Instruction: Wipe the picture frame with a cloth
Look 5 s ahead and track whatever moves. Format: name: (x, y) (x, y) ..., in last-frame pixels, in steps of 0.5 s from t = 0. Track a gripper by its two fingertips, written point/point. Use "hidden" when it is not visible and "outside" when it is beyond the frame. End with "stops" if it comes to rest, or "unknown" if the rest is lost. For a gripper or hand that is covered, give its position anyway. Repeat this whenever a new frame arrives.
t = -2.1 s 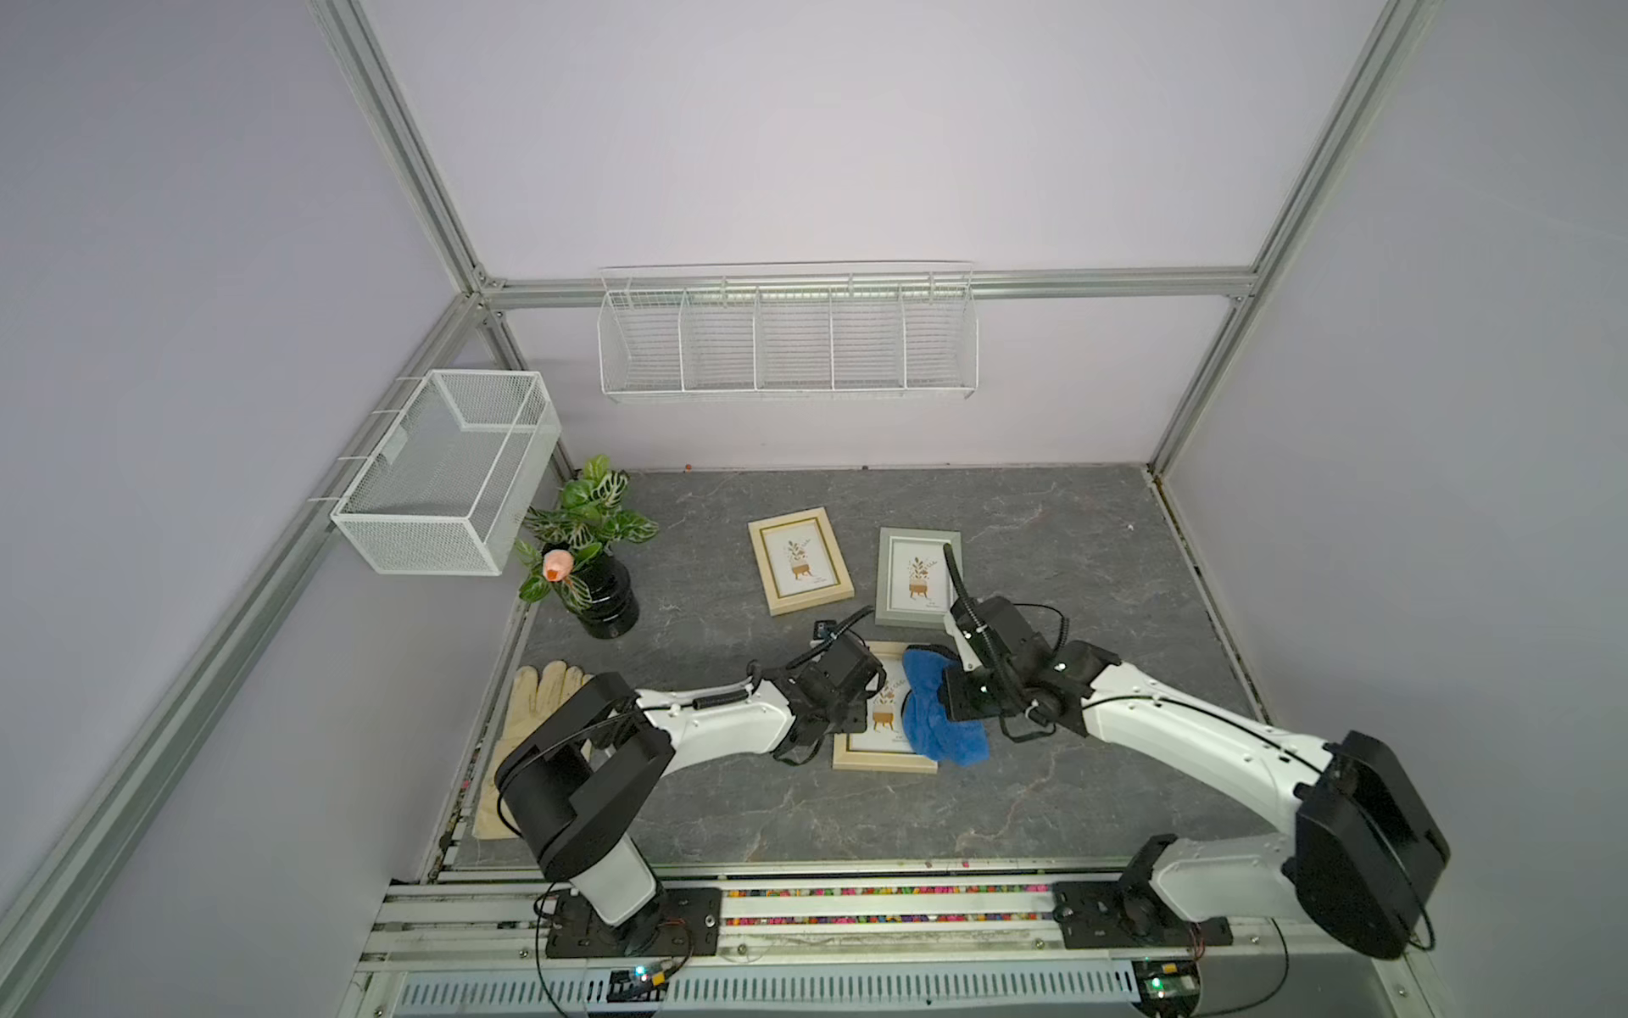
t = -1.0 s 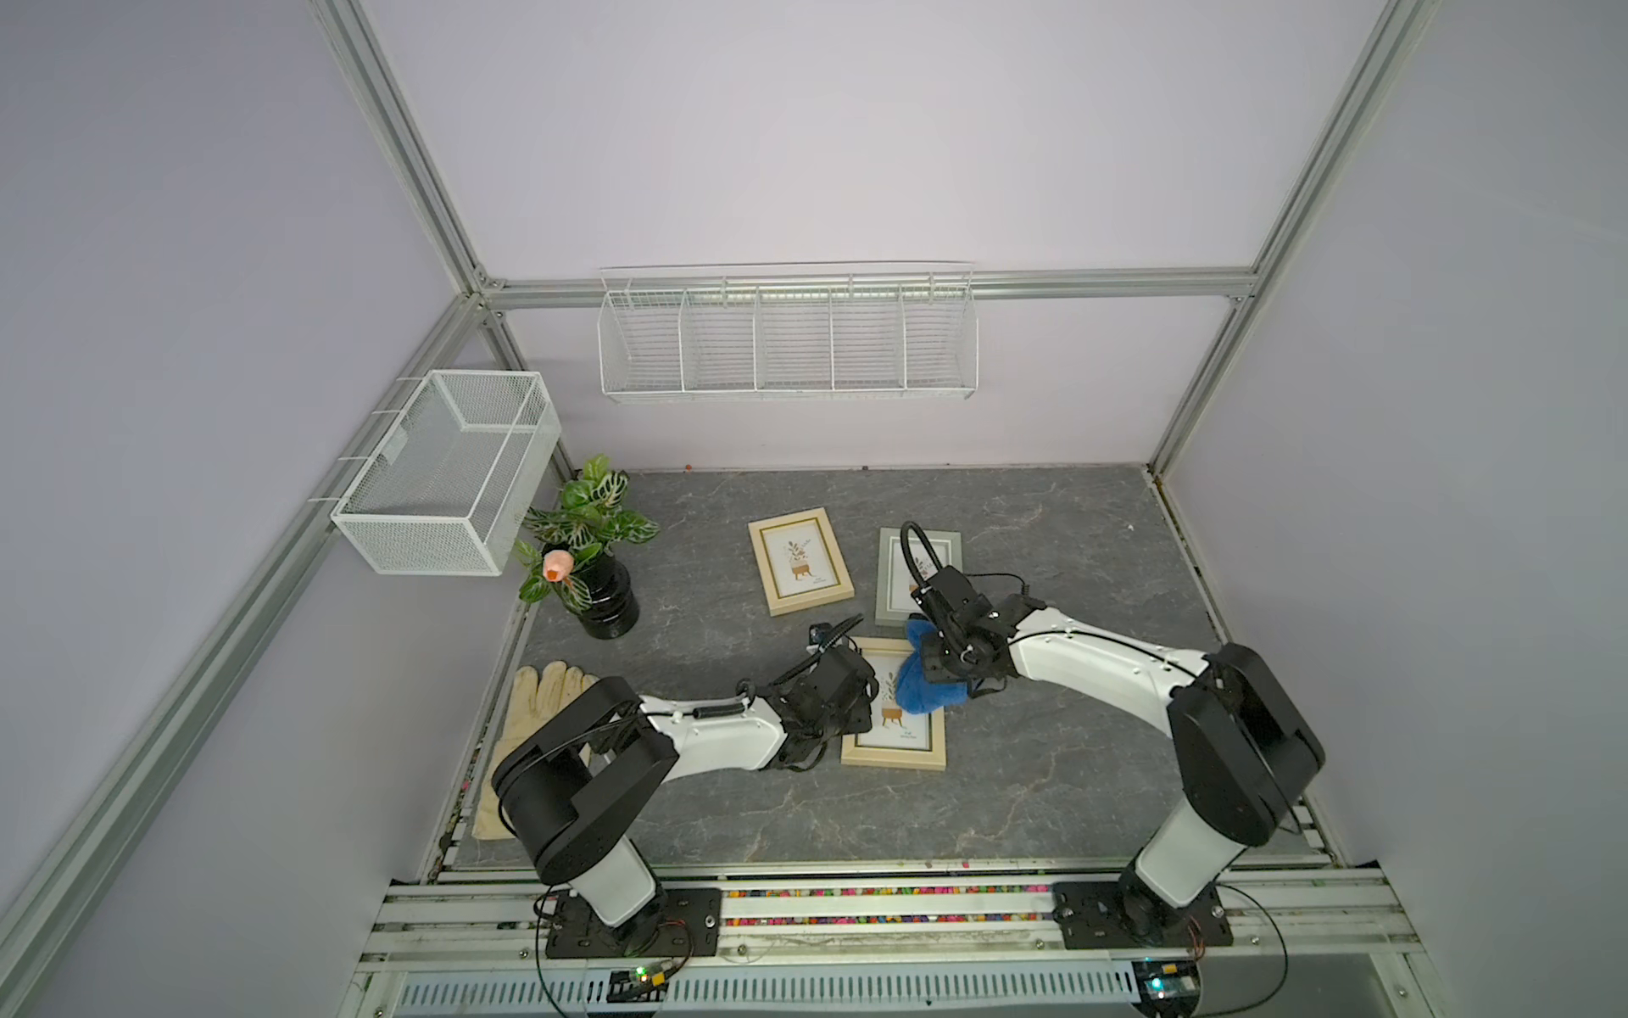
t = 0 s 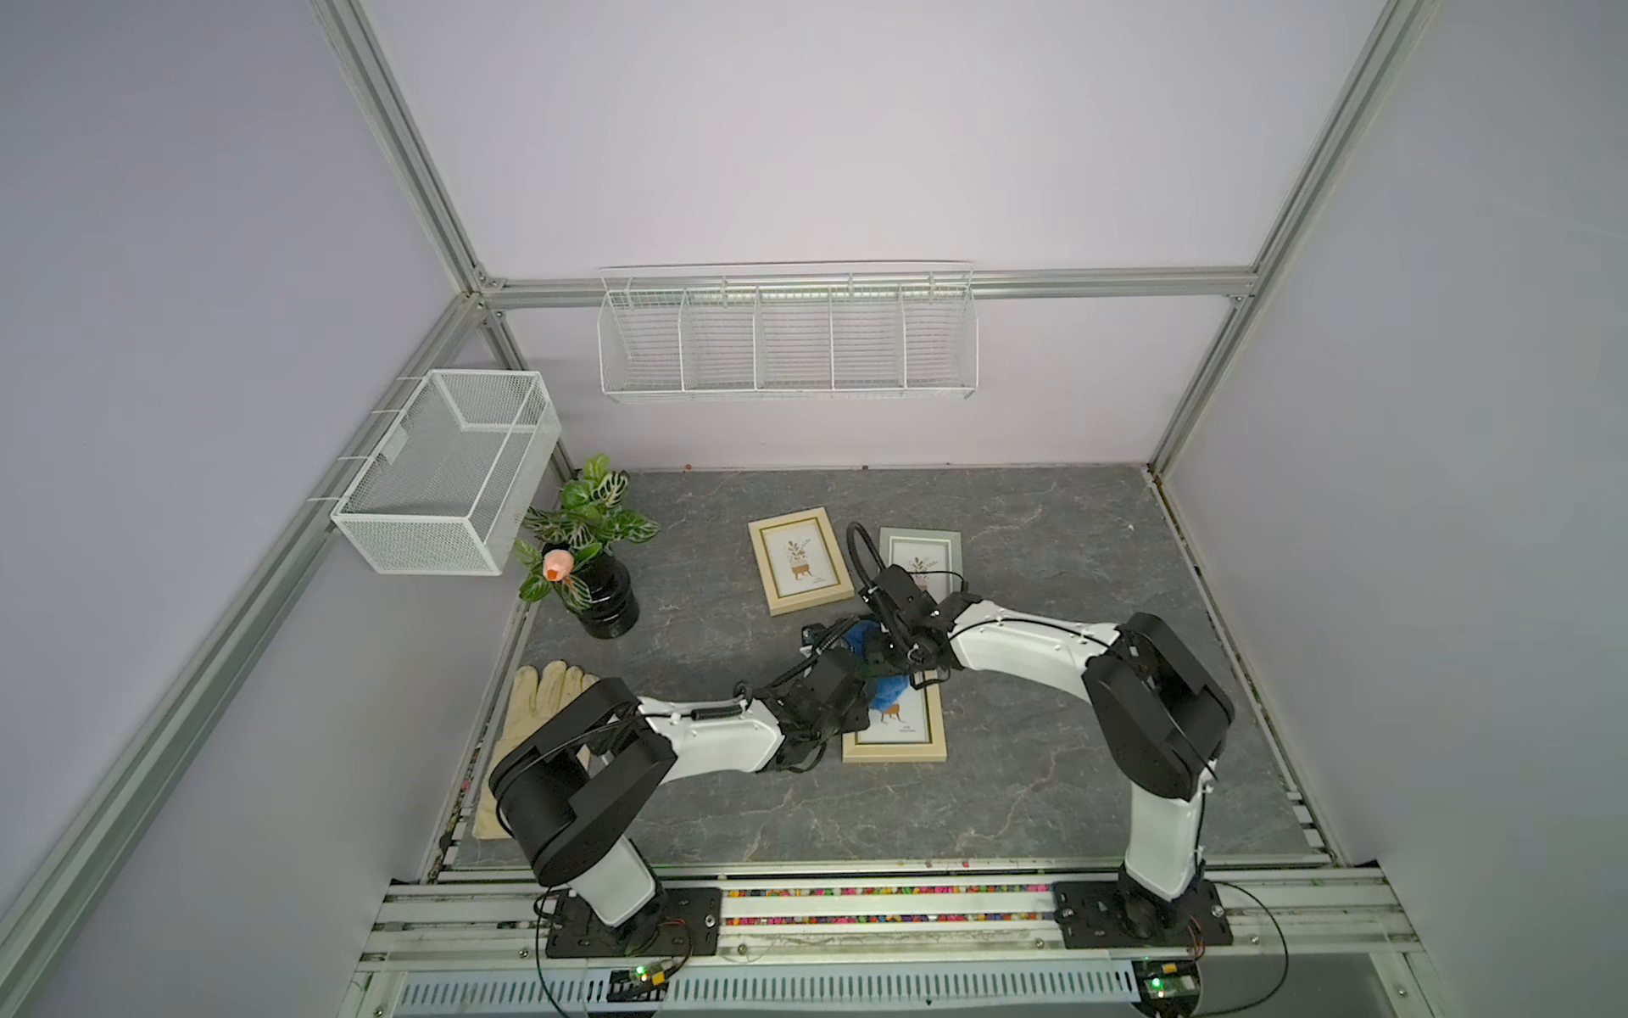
blue cloth: (875, 664) (894, 671) (912, 678) (921, 701) (926, 715) (921, 700) (888, 728) (897, 730) (921, 718) (914, 710) (906, 701)
robot's right gripper: (875, 656)/(880, 656) (896, 654)/(901, 654) (913, 659)/(918, 658) (925, 683)/(930, 683) (933, 708)/(938, 708) (927, 694)/(933, 694) (895, 720)/(900, 721) (899, 724)/(904, 724) (927, 712)/(932, 713) (907, 677)/(912, 677) (894, 676)/(899, 676)

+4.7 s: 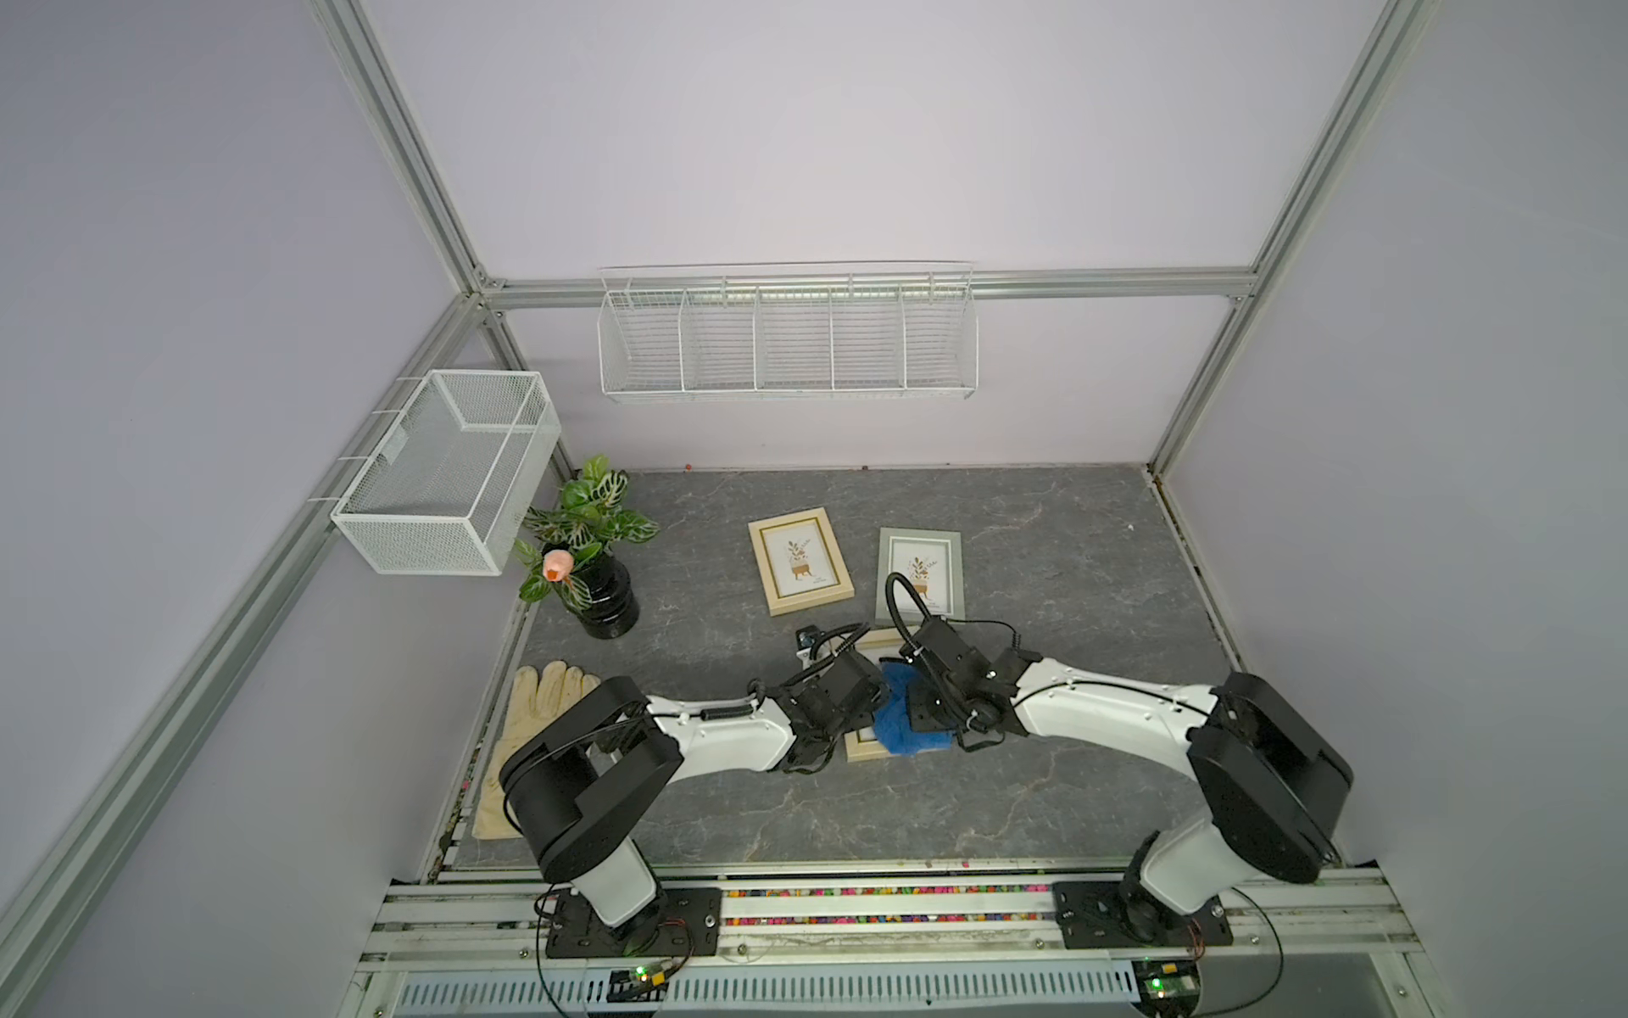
blue cloth: (911, 708) (903, 697) (895, 686) (889, 676) (891, 680) (900, 682) (911, 666) stops
robot's right gripper: (918, 706)/(924, 706) (886, 670)/(891, 670) (885, 676)/(890, 677) (897, 694)/(902, 694) (896, 681)/(901, 681) (882, 666)/(887, 666) (909, 664)/(914, 663) (921, 655)/(926, 655) (909, 657)/(914, 657) stops

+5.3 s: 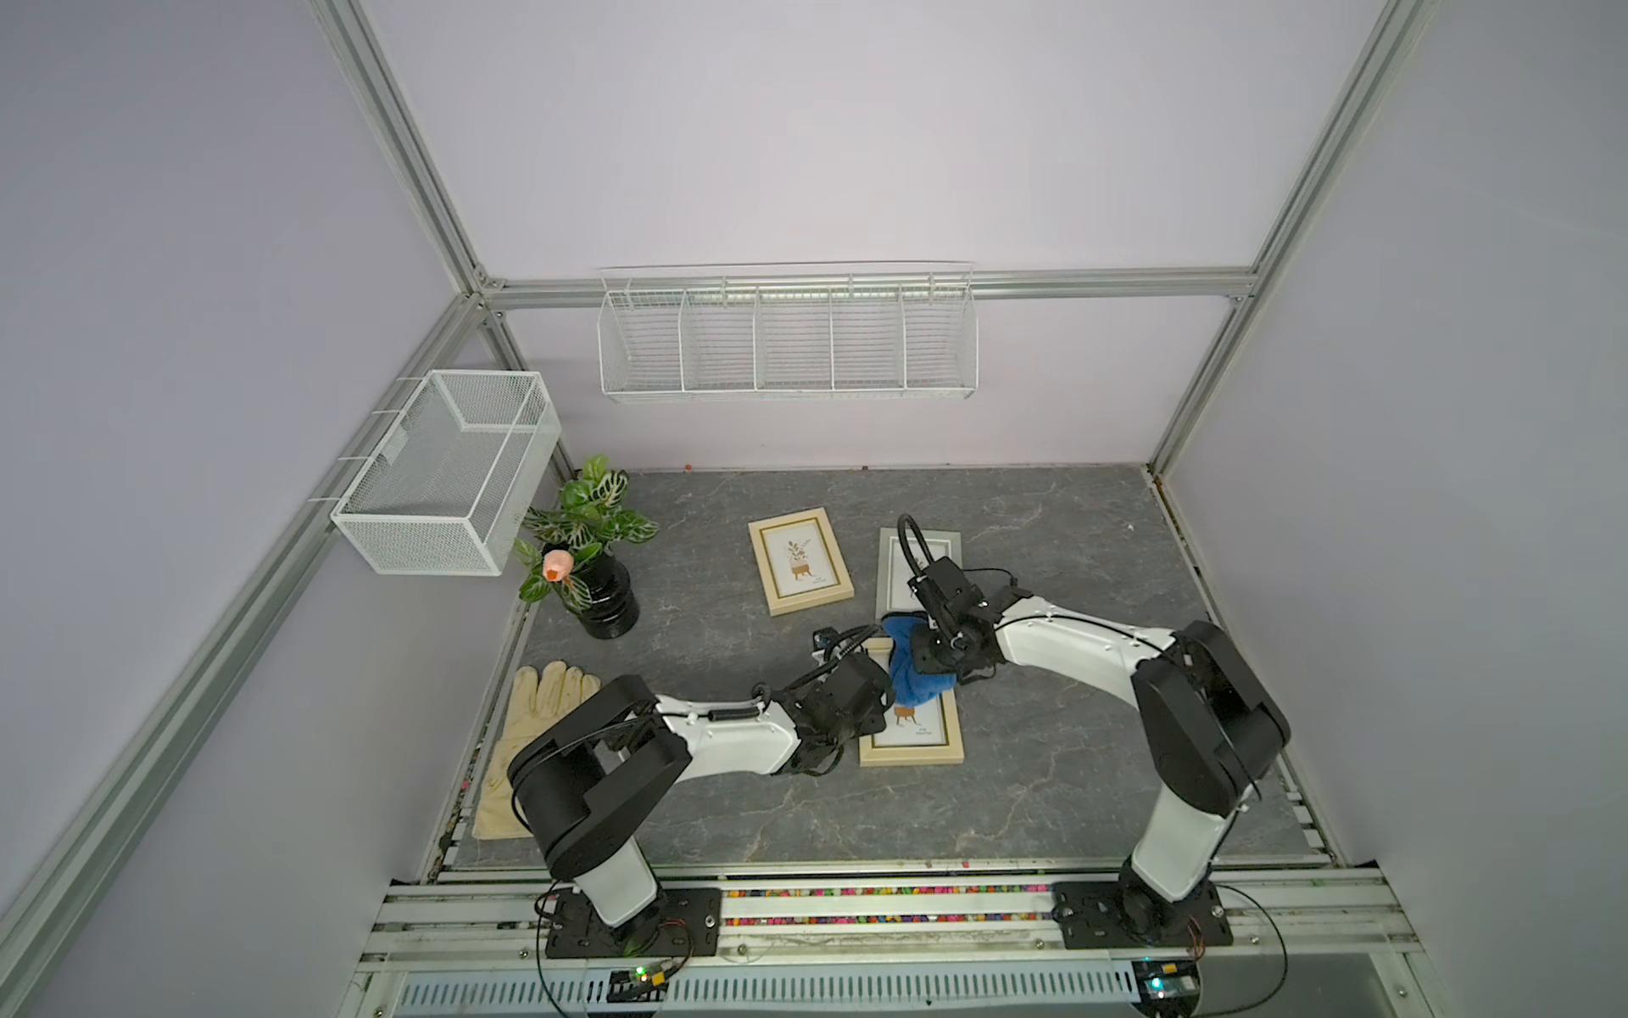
blue cloth: (918, 662) (921, 675) (933, 671) (937, 675) (939, 702) (932, 719) (918, 728) (917, 718) (911, 717) (911, 715) (900, 677)
robot's right gripper: (925, 654)/(930, 654) (923, 667)/(928, 667) (945, 690)/(950, 690) (943, 678)/(948, 678) (939, 668)/(944, 668) (948, 718)/(954, 718) (943, 725)/(948, 725) (915, 698)/(920, 698) (917, 711)/(922, 711) (919, 712)/(924, 712) (902, 672)/(906, 672)

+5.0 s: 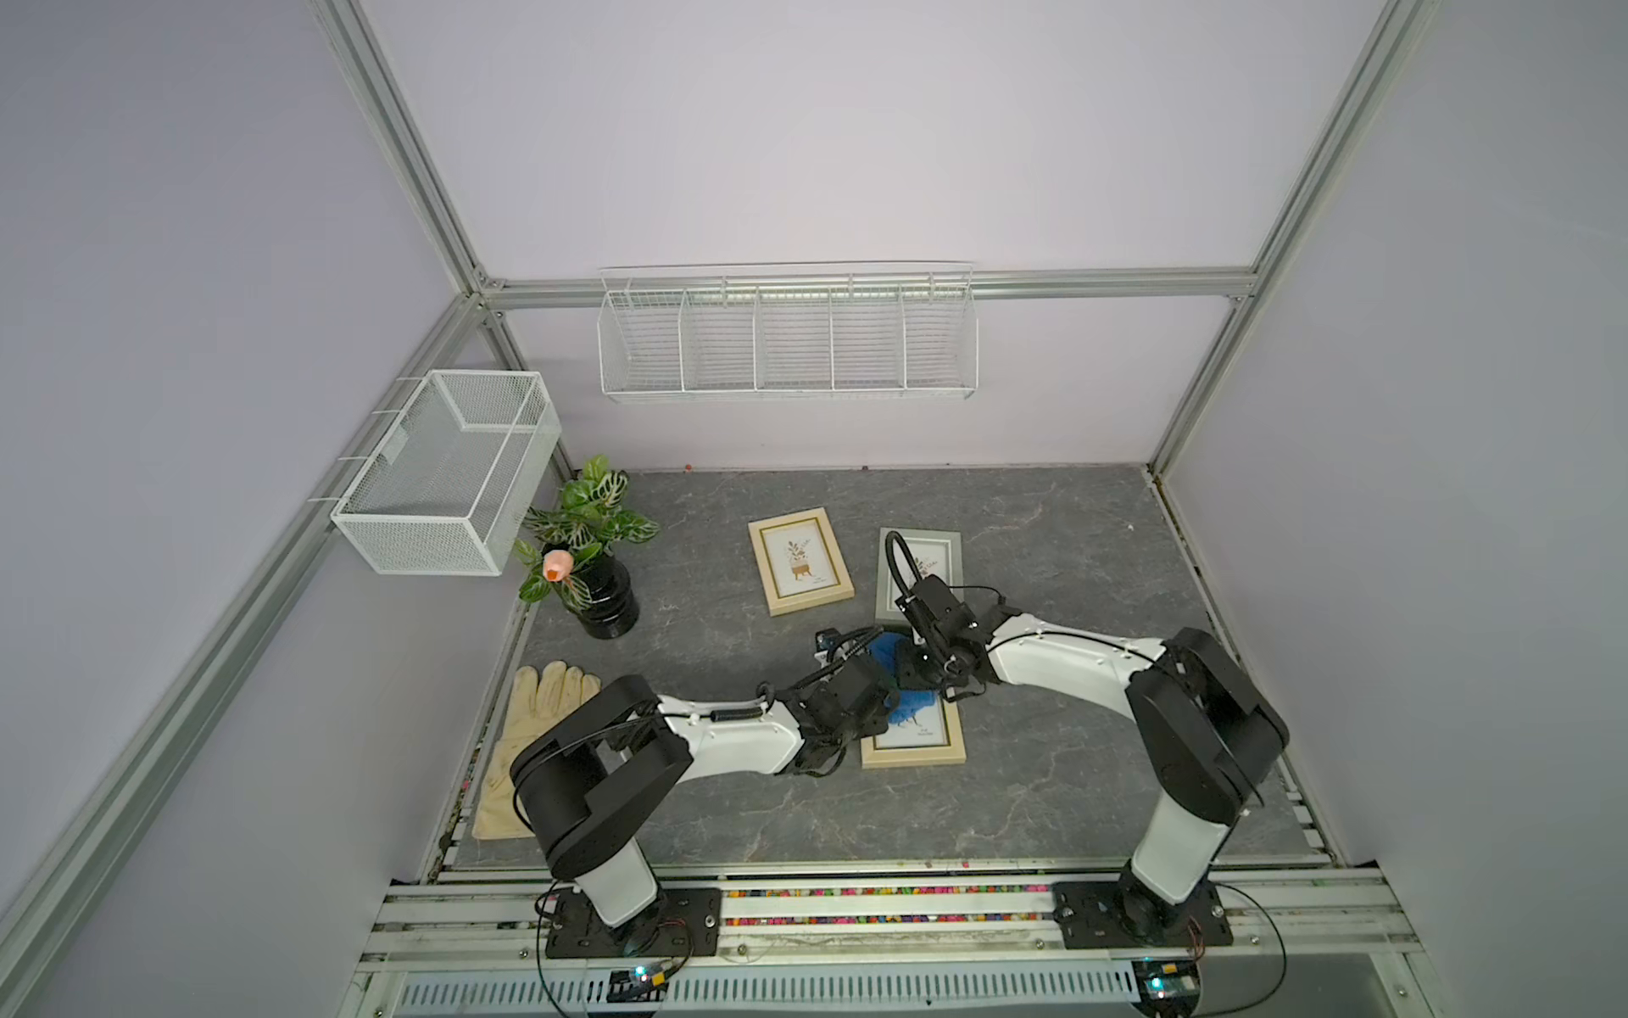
blue cloth: (900, 677) (906, 685) (940, 702) (950, 687) (945, 673) (928, 674) (928, 674) (847, 644) (804, 652) (842, 639) (900, 657)
robot's left gripper: (859, 706)/(872, 703) (859, 706)/(872, 703) (861, 706)/(874, 704) (855, 678)/(885, 675) (854, 661)/(890, 667) (903, 669)/(934, 688) (918, 681)/(923, 684) (835, 652)/(841, 653) (789, 657)/(795, 657) (828, 645)/(834, 645) (890, 662)/(896, 662)
robot's right gripper: (902, 672)/(906, 672) (911, 683)/(916, 683) (939, 699)/(944, 699) (956, 671)/(961, 671) (952, 660)/(956, 660) (919, 661)/(923, 660) (913, 664)/(923, 660) (943, 664)/(988, 659) (943, 720)/(988, 719) (936, 743)/(966, 742) (935, 740)/(949, 738)

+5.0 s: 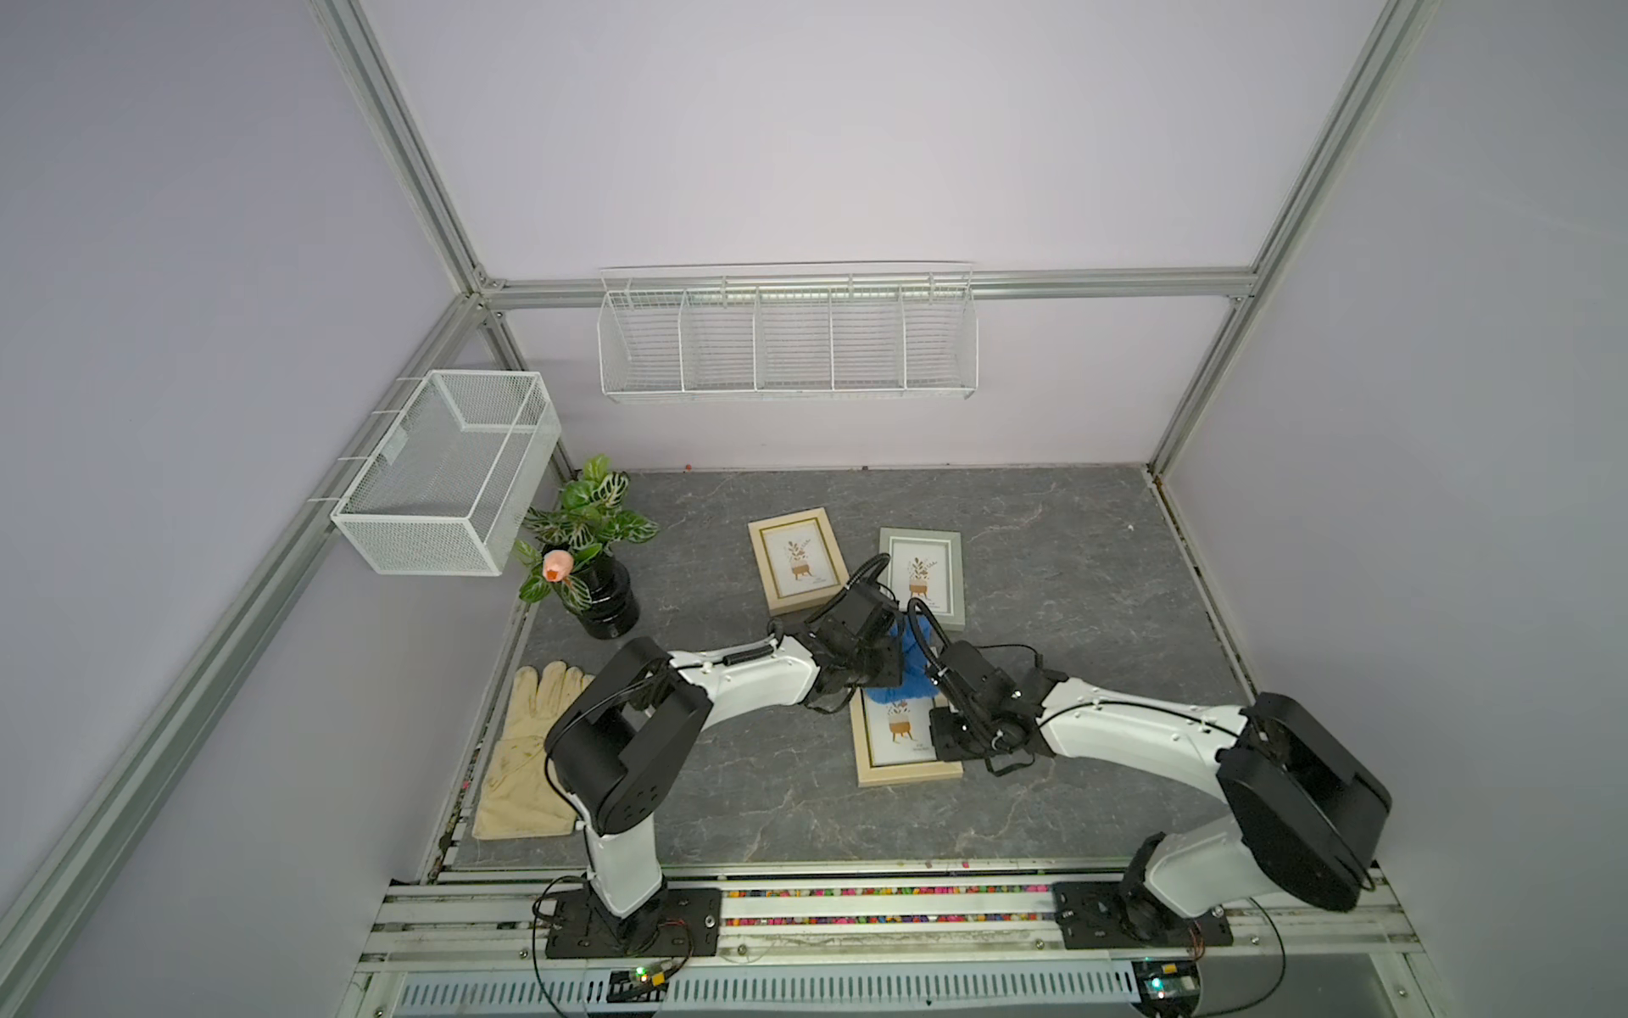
blue cloth: (900, 657) (899, 659) (901, 652) (885, 648) (890, 646) (903, 648) (906, 656) (895, 672) (884, 688) (882, 713) (886, 713)
robot's left gripper: (890, 662)/(896, 662) (868, 666)/(874, 666) (870, 662)/(876, 661) (883, 653)/(889, 652) (883, 650)/(889, 650) (850, 648)/(856, 648) (884, 652)/(890, 652) (860, 693)/(866, 693) (860, 668)/(866, 668) (862, 716)/(868, 715) (886, 728)/(891, 727)

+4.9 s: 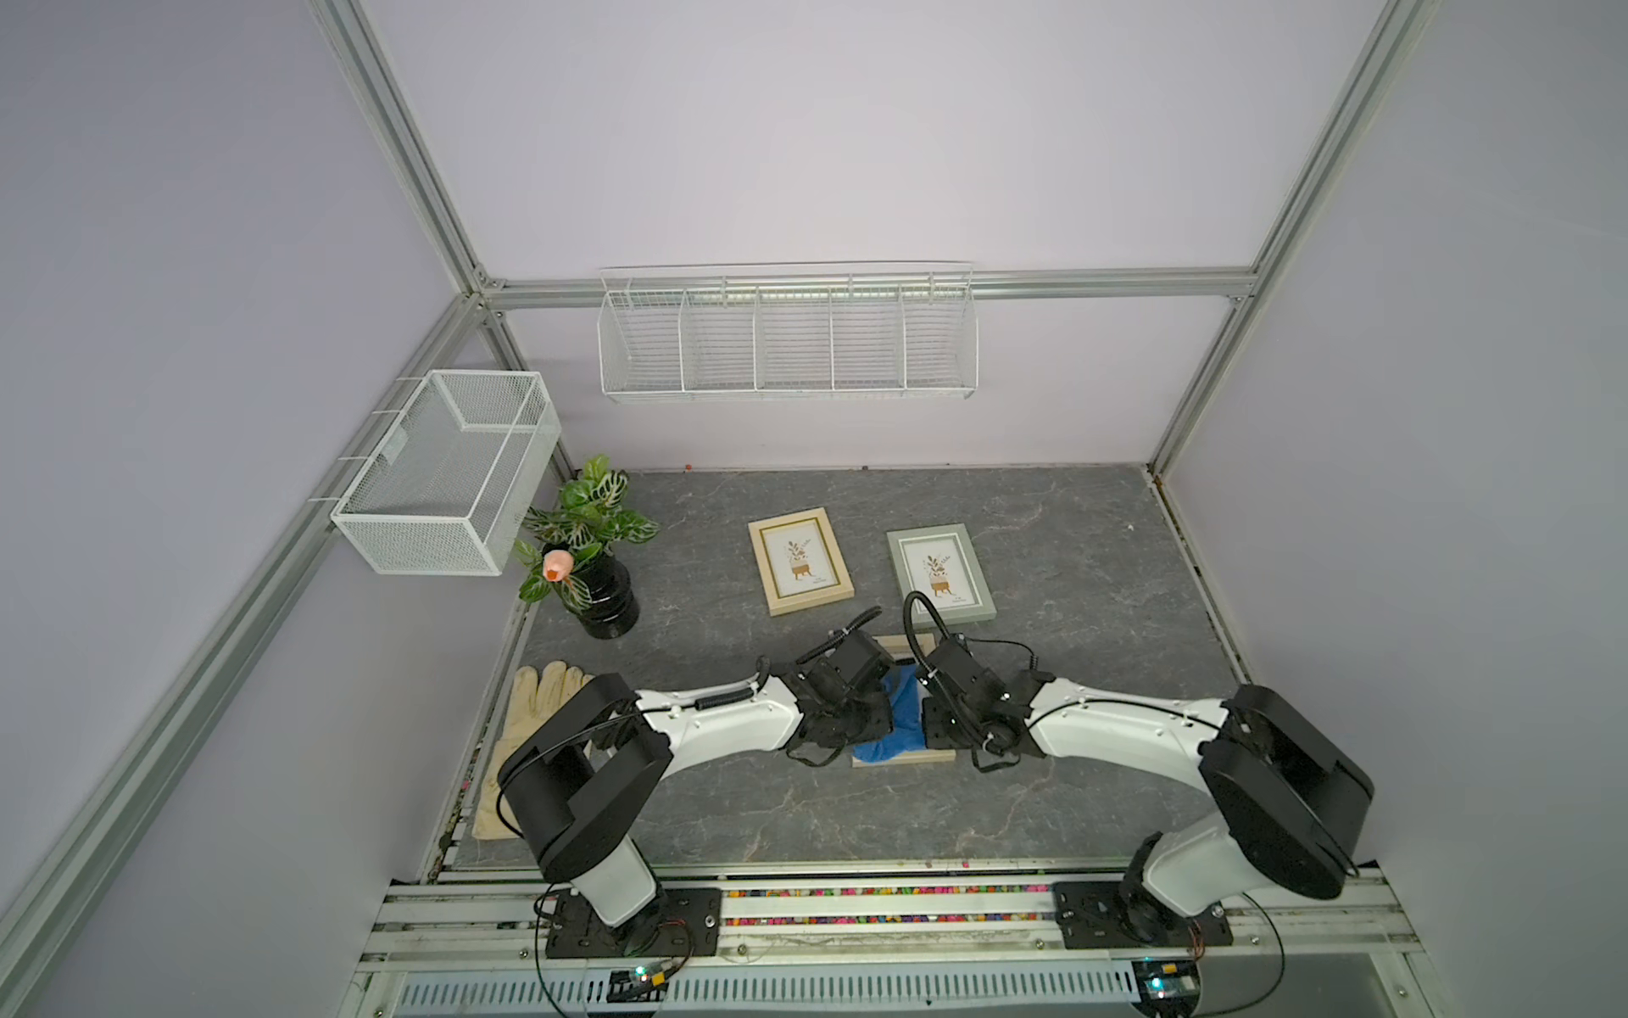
blue cloth: (888, 713) (878, 715) (905, 715) (903, 715) (886, 679) (880, 641) (889, 638) (911, 640) stops
robot's left gripper: (876, 723)/(882, 722) (864, 726)/(869, 724) (886, 723)/(892, 722) (898, 725)/(904, 723) (871, 687)/(877, 686) (868, 650)/(874, 648) (911, 646)/(917, 645) (874, 640)/(879, 639) (875, 645)/(881, 644) (916, 652)/(922, 652) (879, 644)/(885, 644)

